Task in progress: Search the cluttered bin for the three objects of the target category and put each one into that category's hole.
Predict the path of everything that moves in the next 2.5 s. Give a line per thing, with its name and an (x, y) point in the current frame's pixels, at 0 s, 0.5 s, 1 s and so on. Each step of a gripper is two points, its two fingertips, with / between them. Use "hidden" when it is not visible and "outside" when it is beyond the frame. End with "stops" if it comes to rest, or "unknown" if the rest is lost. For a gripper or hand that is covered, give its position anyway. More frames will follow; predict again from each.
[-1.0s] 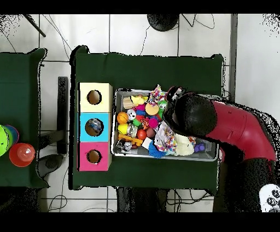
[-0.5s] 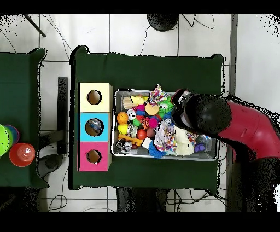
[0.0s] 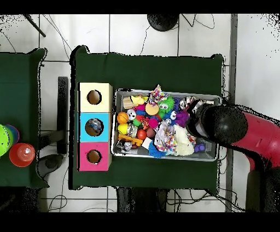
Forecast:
gripper: (196, 107)/(204, 113) (197, 124)/(205, 129) (189, 134)/(197, 138) (186, 142)/(194, 145) (185, 143)/(194, 145) (184, 141)/(192, 143)

